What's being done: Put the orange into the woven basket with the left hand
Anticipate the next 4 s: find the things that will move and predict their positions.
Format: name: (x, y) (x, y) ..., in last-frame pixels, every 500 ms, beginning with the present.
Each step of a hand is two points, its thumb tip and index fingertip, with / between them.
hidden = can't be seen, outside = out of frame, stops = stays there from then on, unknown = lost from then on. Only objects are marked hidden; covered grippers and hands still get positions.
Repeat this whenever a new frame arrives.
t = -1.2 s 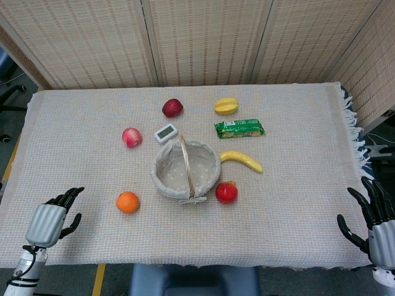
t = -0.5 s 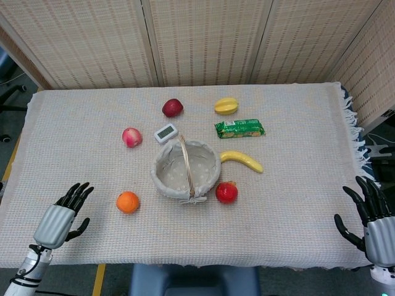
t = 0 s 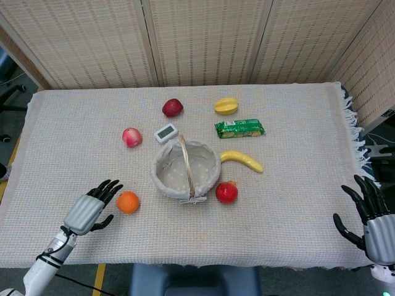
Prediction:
orange: (128, 202) (131, 204) (131, 204) (121, 184) (136, 173) (159, 173) (170, 176) (175, 179) (176, 180)
left robot hand: (112, 216)/(122, 186) (131, 217)/(143, 188) (135, 216)/(143, 192) (126, 194)/(131, 174) (142, 182)/(147, 162) (164, 182)/(169, 163) (169, 185)/(176, 158) (153, 180)/(160, 148) (106, 189)/(111, 161)

